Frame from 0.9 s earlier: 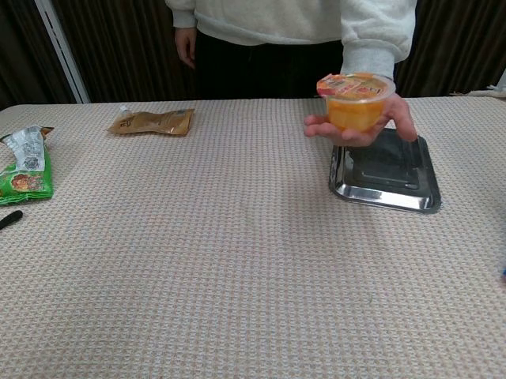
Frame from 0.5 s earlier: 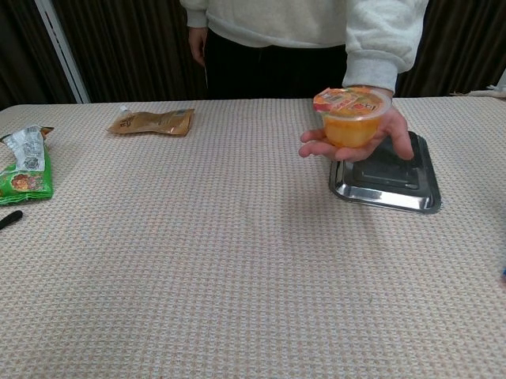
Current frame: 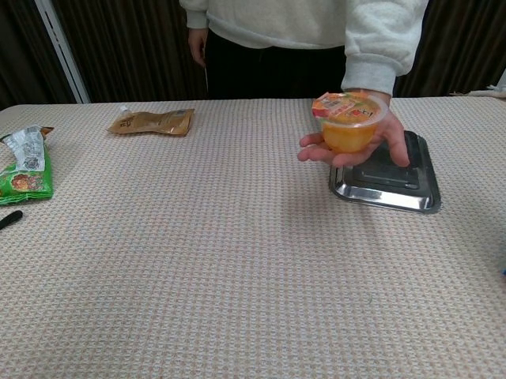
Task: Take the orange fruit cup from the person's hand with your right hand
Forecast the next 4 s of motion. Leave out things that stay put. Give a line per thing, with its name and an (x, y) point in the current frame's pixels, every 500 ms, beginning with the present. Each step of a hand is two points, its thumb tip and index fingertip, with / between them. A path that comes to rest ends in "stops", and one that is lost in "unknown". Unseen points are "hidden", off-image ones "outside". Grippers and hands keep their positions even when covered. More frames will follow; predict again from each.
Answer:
orange fruit cup: (349, 122) (348, 124) (347, 126) (345, 126) (345, 128) (348, 105) (447, 124) (485, 186) (504, 225)
human hand on the right: (404, 165)/(334, 163) (402, 168)/(333, 166) (400, 171)/(332, 170) (397, 172)/(330, 169) (392, 177)/(330, 170) (383, 178)/(316, 181) (388, 171)/(318, 176) (391, 166)/(322, 171) (395, 159)/(326, 165)
right robot hand: outside outside (368, 146)/(338, 75) (353, 151)/(328, 84) (342, 144)/(325, 98) (345, 121)/(330, 77) (447, 141)/(426, 92) (484, 204)/(463, 155) (501, 226)/(466, 144)

